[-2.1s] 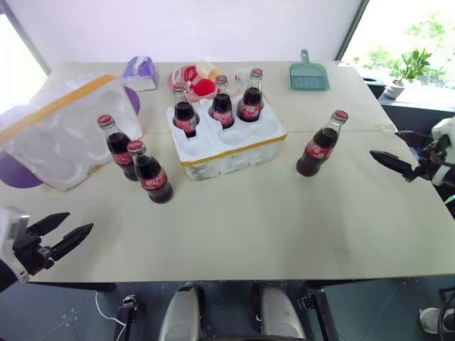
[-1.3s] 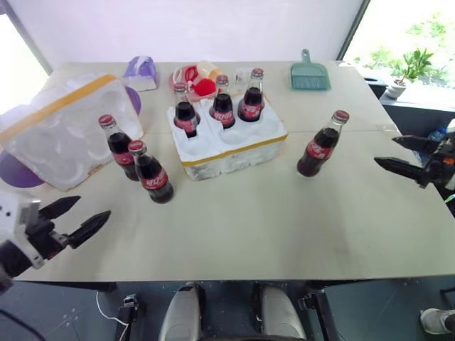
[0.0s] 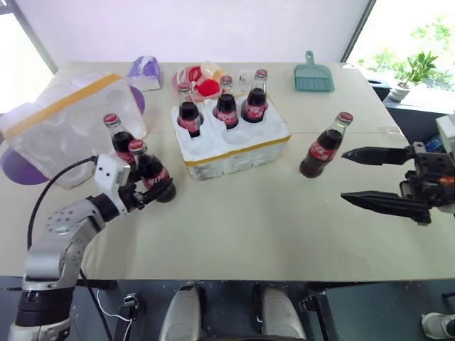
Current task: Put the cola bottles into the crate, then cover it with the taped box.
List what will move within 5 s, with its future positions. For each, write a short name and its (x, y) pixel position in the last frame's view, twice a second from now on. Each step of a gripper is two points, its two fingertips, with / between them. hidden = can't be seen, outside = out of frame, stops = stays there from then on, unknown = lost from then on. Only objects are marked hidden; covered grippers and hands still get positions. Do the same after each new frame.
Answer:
glass cola bottle: (153, 173) (195, 118) (236, 107) (241, 122) (241, 126) (245, 126) (242, 126) (245, 125) (242, 126) stops
glass cola bottle: (125, 148) hidden (130, 146) (127, 147) (128, 147) (135, 145) (133, 146) (138, 151) (178, 100) (200, 130) (199, 136)
glass cola bottle: (325, 147) (334, 151) (330, 148) (328, 148) (327, 148) (332, 149) (330, 148) (332, 148) (331, 148) stops
white foam box with yellow tape: (71, 128) (84, 124) (76, 125) (73, 126) (73, 127) (80, 124) (77, 125) (77, 123) (77, 125) (74, 125) (72, 127)
left gripper: (148, 167)/(173, 179) (196, 116)/(218, 137) (235, 108)/(254, 120) (219, 126)/(240, 143) (147, 141)/(176, 157) (99, 148)/(131, 155) (133, 141)/(159, 149) (141, 148)/(165, 156) (184, 101)/(207, 112) (201, 127)/(220, 143) (199, 139)/(217, 163)
right gripper: (341, 156)/(341, 195) (338, 153)/(334, 191) (337, 156)/(328, 190) (332, 152)/(322, 186) (326, 151)/(318, 185) (320, 149)/(314, 186) (317, 151)/(311, 188) (318, 154)/(313, 188) (319, 158)/(312, 190) (326, 160)/(314, 190) (339, 157)/(318, 179)

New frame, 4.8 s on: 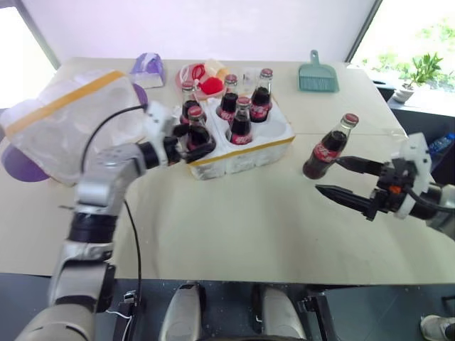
glass cola bottle: (240, 126) (239, 126) (238, 126) (236, 125) (232, 124) (232, 123) (232, 123) (230, 123) (230, 123) (232, 123) (235, 123)
glass cola bottle: (199, 136) (200, 136) (198, 136) (197, 135) (193, 134) (192, 134) (192, 134) (190, 134) (189, 134) (192, 134) (195, 133)
glass cola bottle: (328, 148) (327, 147) (326, 147) (328, 144) (301, 86) (276, 98) (265, 114) (262, 114) (262, 114) (265, 114) (268, 114)
white foam box with yellow tape: (73, 126) (72, 127) (70, 128) (67, 128) (63, 130) (61, 130) (60, 129) (59, 129) (58, 129) (60, 128) (68, 125)
left gripper: (196, 126)/(215, 145) (203, 159)/(218, 190) (209, 160)/(223, 193) (211, 156)/(226, 188) (212, 152)/(228, 184) (209, 149)/(225, 181) (173, 153)/(191, 184) (94, 159)/(111, 190) (42, 159)/(60, 187) (4, 161)/(25, 183) (21, 157)/(34, 171)
right gripper: (333, 160)/(315, 186) (347, 153)/(322, 168) (339, 147)/(311, 154) (334, 139)/(311, 142) (302, 79)/(278, 89) (278, 96)/(256, 107) (274, 108)/(256, 126) (290, 96)/(281, 125) (298, 91)/(288, 121) (307, 87)/(298, 117) (319, 100)/(309, 135)

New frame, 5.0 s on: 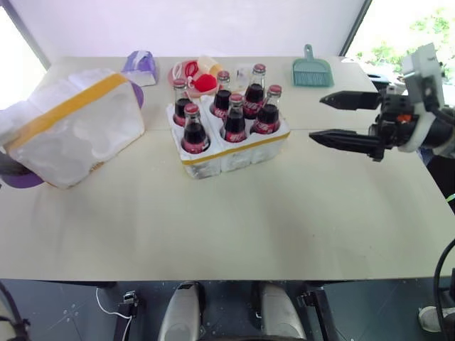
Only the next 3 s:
white foam box with yellow tape: (68, 125) (75, 46) (193, 36) (216, 60) (227, 64) (223, 85) (219, 105)
left gripper: (21, 157)/(34, 171) (25, 88)/(34, 102) (134, 66)/(140, 80) (157, 78)/(161, 92) (162, 85)/(167, 100) (132, 107)/(139, 127) (101, 129)/(111, 155)
right gripper: (319, 100)/(309, 135) (332, 115)/(318, 146) (322, 115)/(305, 142) (315, 114)/(297, 138) (315, 116)/(297, 139) (323, 120)/(306, 144) (331, 124)/(316, 150)

